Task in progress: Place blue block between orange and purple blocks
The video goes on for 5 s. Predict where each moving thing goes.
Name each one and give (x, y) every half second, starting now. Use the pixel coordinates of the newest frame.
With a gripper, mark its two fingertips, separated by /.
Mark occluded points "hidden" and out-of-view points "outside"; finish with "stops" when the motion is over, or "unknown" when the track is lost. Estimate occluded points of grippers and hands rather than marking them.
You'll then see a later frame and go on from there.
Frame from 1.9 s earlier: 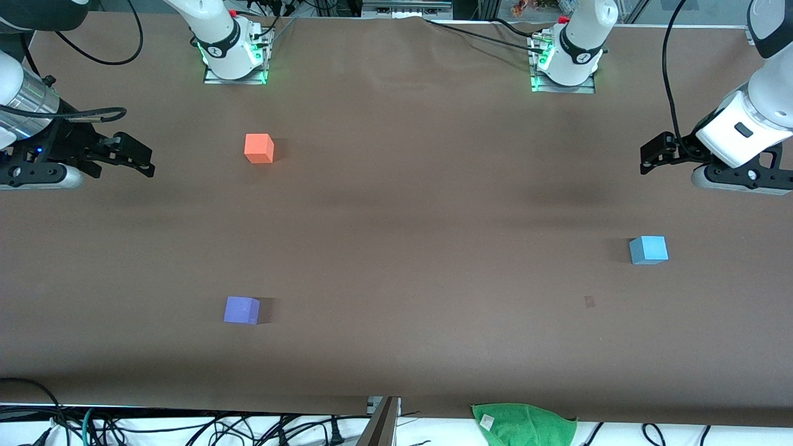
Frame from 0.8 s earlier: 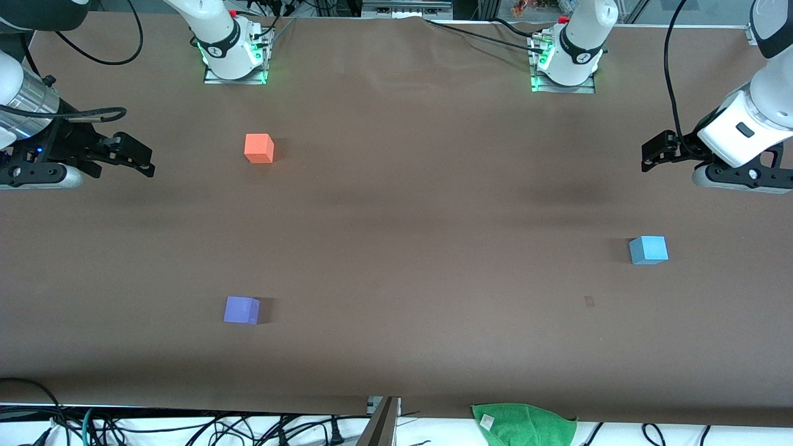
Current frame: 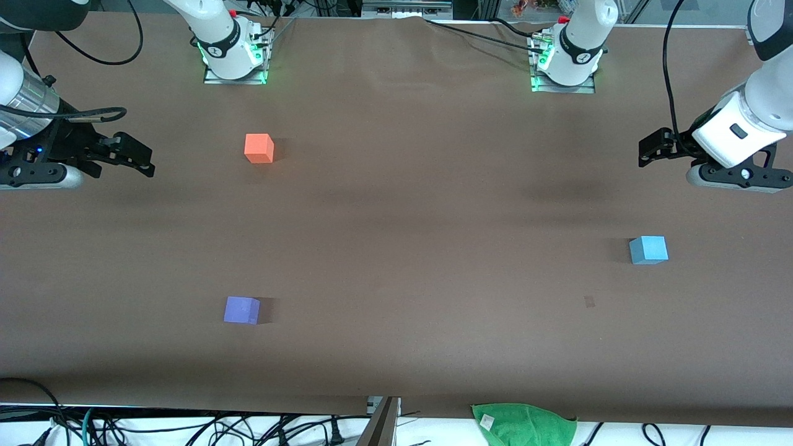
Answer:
blue block: (648, 250) (648, 250) (648, 250) (648, 250) (648, 250) (648, 250) (652, 253) (655, 256) (613, 245) hidden hidden
robot's left gripper: (642, 162)/(690, 167) (641, 164)/(689, 168) (672, 194)/(719, 194) (672, 253)/(714, 254) (653, 259)/(689, 260) (639, 253)/(674, 254) (633, 252)/(657, 253) (643, 257)/(664, 258) (602, 244)/(625, 245) (449, 214)/(471, 217) (397, 216)/(417, 216)
robot's right gripper: (102, 173)/(150, 172) (102, 173)/(150, 172) (102, 173)/(150, 172) (101, 173)/(149, 172) (101, 173)/(149, 172) (100, 172)/(149, 172) (96, 173)/(144, 174) (107, 182)/(153, 183) (107, 182)/(153, 183) (107, 182)/(153, 183) (119, 191)/(163, 192)

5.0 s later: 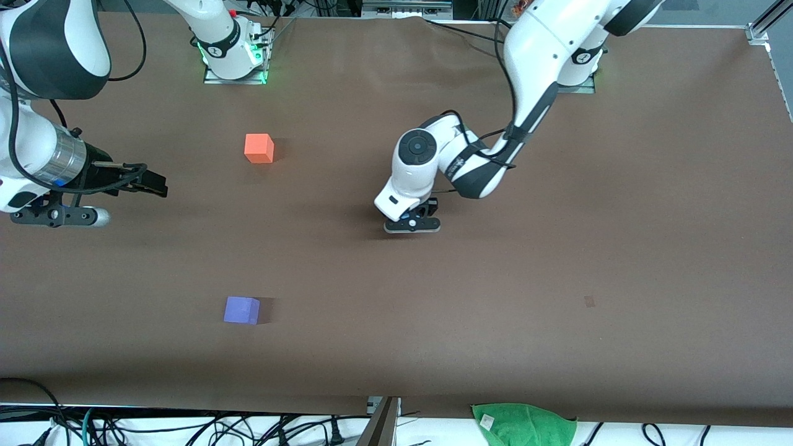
blue block: hidden hidden hidden (394, 216) (394, 216) (394, 216) (394, 216) (394, 217) (358, 224) (265, 237) (258, 225)
robot's left gripper: (396, 217)/(415, 216) (379, 216)/(410, 215) (389, 211)/(425, 209) (472, 187)/(517, 180) (589, 174)/(640, 168) (647, 168)/(699, 171) (633, 160)/(683, 165) (631, 157)/(680, 162) stops
robot's right gripper: (119, 191)/(163, 192) (124, 196)/(167, 198) (136, 197)/(178, 197) (213, 198)/(254, 200) (330, 222)/(365, 226) (381, 217)/(414, 221) (376, 221)/(408, 225) (377, 219)/(406, 223) (365, 234)/(385, 236) (253, 244)/(274, 244) (247, 229)/(266, 229)

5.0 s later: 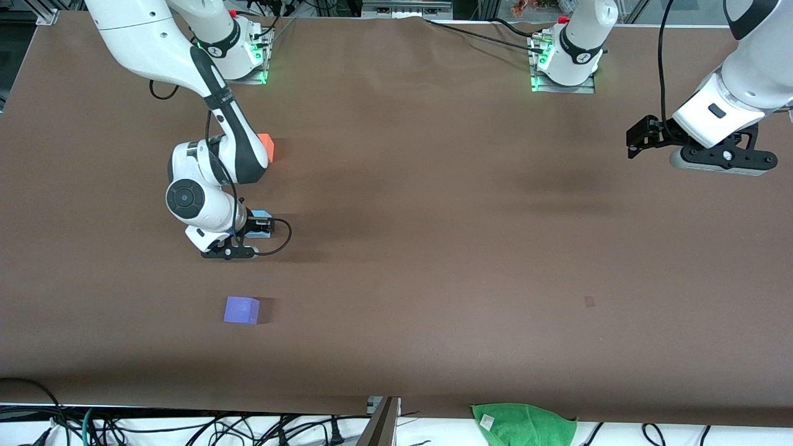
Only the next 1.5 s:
robot's right gripper: (247, 229)/(266, 229) (240, 230)/(271, 230) (224, 220)/(260, 221) (128, 180)/(172, 180)

